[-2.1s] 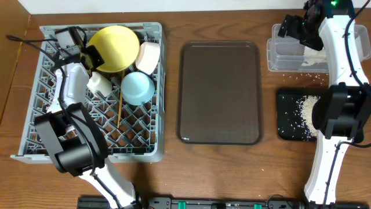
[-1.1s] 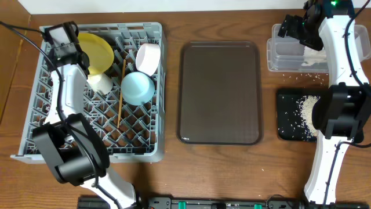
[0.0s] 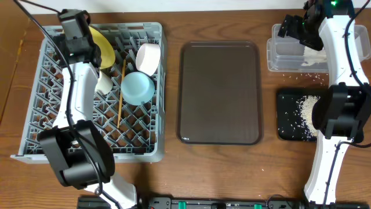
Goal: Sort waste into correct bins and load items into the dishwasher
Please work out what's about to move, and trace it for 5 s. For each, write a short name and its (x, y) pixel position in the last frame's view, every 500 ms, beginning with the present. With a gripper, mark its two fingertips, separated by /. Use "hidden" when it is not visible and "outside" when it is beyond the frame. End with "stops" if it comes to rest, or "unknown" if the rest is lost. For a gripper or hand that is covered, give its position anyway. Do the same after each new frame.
yellow plate: (93, 48) (86, 47) (80, 49) (74, 52) (78, 50) (87, 46) (88, 44) (88, 41) (91, 37) (92, 38) (95, 38)
robot's left gripper: (64, 42)/(66, 42) (69, 33)/(81, 32) (67, 23)/(79, 22) (88, 32)/(96, 33) (93, 48)/(99, 48) (90, 52)/(96, 51) (94, 50)/(100, 50) (104, 48)/(110, 48) (106, 54)/(114, 54) (102, 47)/(113, 47) (86, 27)/(95, 25)

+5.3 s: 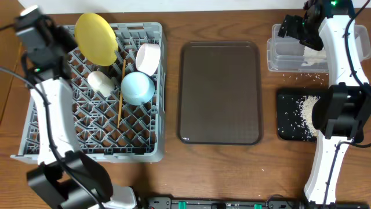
yellow plate: (96, 39) (102, 43) (108, 48) (105, 48) (102, 48) stops
robot's left gripper: (54, 35)/(59, 32) (81, 43)/(83, 40) (76, 34)/(81, 30) (91, 76)/(97, 71) (130, 116)/(152, 110) (131, 122)/(155, 115) (135, 115)/(159, 118) (138, 117)/(162, 123) (134, 116)/(160, 123) (130, 116)/(157, 122) (116, 121)/(141, 116)

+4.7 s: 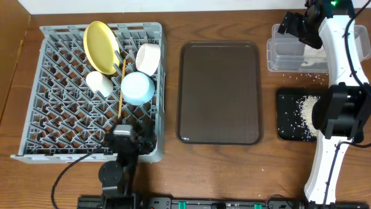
robot's left gripper: (123, 118)/(150, 119) (115, 121)/(140, 116) stops
robot's right gripper: (281, 31)/(307, 42) (281, 31)/(307, 42) (281, 31)/(307, 42) (281, 31)/(307, 42) (286, 37)/(315, 41) (307, 11)/(346, 9) (290, 46)/(323, 44) (291, 86)/(326, 84) (289, 109)/(325, 105) (285, 121)/(319, 116) (286, 121)/(321, 115)

